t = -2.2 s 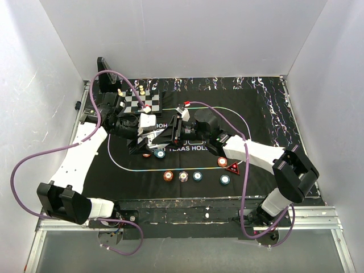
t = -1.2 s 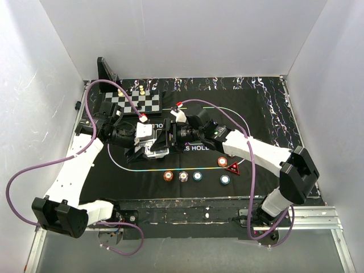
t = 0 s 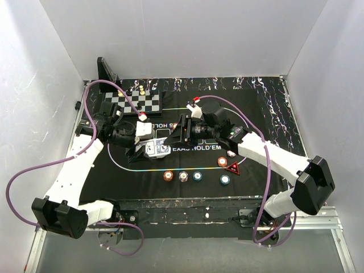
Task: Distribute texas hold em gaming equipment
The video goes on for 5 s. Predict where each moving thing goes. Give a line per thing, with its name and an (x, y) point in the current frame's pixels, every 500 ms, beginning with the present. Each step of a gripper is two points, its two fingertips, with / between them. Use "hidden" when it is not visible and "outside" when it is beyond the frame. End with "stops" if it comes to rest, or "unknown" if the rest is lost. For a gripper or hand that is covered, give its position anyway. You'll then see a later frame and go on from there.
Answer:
deck of blue-backed cards: (156, 149) (157, 148) (158, 149) (159, 150) (159, 147) (159, 144) (159, 142) (157, 144) (157, 144) (160, 150) (161, 152)
blue-backed playing card: (157, 147) (158, 147) (159, 148) (160, 148) (160, 146) (159, 141) (159, 139) (157, 141) (158, 142) (162, 148) (163, 150)
robot's left gripper: (153, 145)/(152, 160) (155, 144)/(154, 158) (155, 146)/(155, 160) (155, 146)/(155, 160) (156, 147)/(156, 160) (158, 139)/(159, 152) (157, 140)/(158, 153) (151, 140)/(154, 157) (151, 143)/(153, 157) (153, 147)/(153, 161) (153, 150)/(154, 163)
robot's right gripper: (164, 142)/(170, 145) (159, 146)/(165, 148) (164, 142)/(167, 143) (168, 142)/(169, 142) (169, 138)/(178, 142) (156, 144)/(162, 148) (157, 144)/(158, 145) (157, 146)/(159, 147) (158, 146)/(159, 147) (157, 145)/(161, 148) (165, 142)/(171, 147)

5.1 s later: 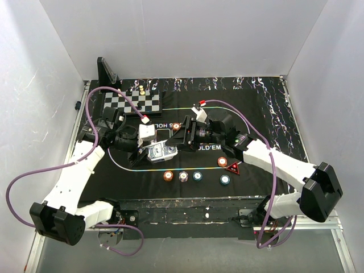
blue-backed playing card: (163, 150) (166, 151) (168, 150) (170, 149) (175, 147) (180, 145) (188, 137) (179, 129) (157, 133) (135, 151) (134, 152)
robot's right gripper: (166, 143)/(171, 147) (170, 148)/(174, 150) (173, 146)/(176, 148) (177, 143)/(179, 145) (183, 142)/(184, 143) (188, 140)/(188, 140) (195, 134)/(195, 134) (193, 119)/(193, 119) (155, 123)/(155, 123) (137, 140)/(137, 140) (138, 137)/(145, 141)

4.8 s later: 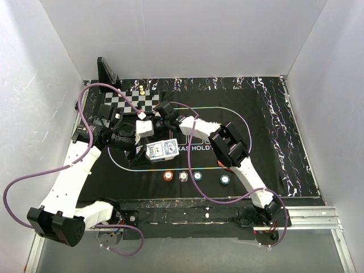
robot's right gripper: (138, 140)/(143, 143) (153, 111)/(163, 117) (176, 135)/(186, 140) (169, 136)/(179, 142) (178, 132)/(189, 138) (161, 144)/(171, 148) (163, 148)/(169, 151) (166, 146)/(171, 149) (172, 144)/(176, 146) (178, 139)/(184, 144) (166, 146)/(173, 149)

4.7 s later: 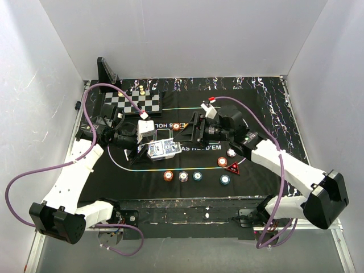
blue-backed playing card: (168, 147) (168, 147) (169, 147) (176, 145) (187, 137) (189, 117) (191, 105) (192, 110) stops
robot's right gripper: (173, 139)/(181, 144) (168, 145)/(172, 148) (174, 143)/(176, 144) (181, 139)/(181, 139) (193, 130)/(193, 130) (200, 103)/(200, 103) (194, 102)/(194, 102) (197, 104)/(204, 109) (203, 90)/(213, 97) (173, 143)/(181, 147) (164, 146)/(170, 149)

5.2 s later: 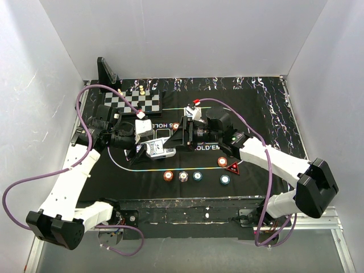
blue-backed playing card: (160, 146) (163, 149) (169, 148) (173, 145) (179, 142) (191, 135) (212, 127) (235, 135) (243, 143) (242, 149) (242, 149)
robot's right gripper: (163, 145)/(169, 148) (166, 146)/(168, 148) (174, 145)/(176, 147) (179, 141)/(181, 143) (187, 138)/(187, 138) (194, 135)/(194, 135) (222, 122)/(222, 122) (243, 134)/(243, 134) (250, 141)/(250, 141) (251, 148)/(255, 155) (216, 127)/(225, 135)

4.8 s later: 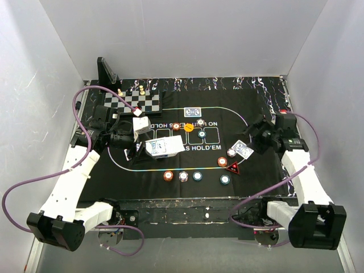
robot's right gripper: (237, 133)/(246, 144) (187, 131)/(194, 137) (172, 138)/(178, 143) (170, 140)/(175, 144) (162, 147)/(164, 148) (162, 146)/(163, 147) (161, 148)/(162, 149) (160, 148)/(161, 149) (158, 150)/(159, 151) (157, 149)/(157, 150) (155, 147)/(159, 151)

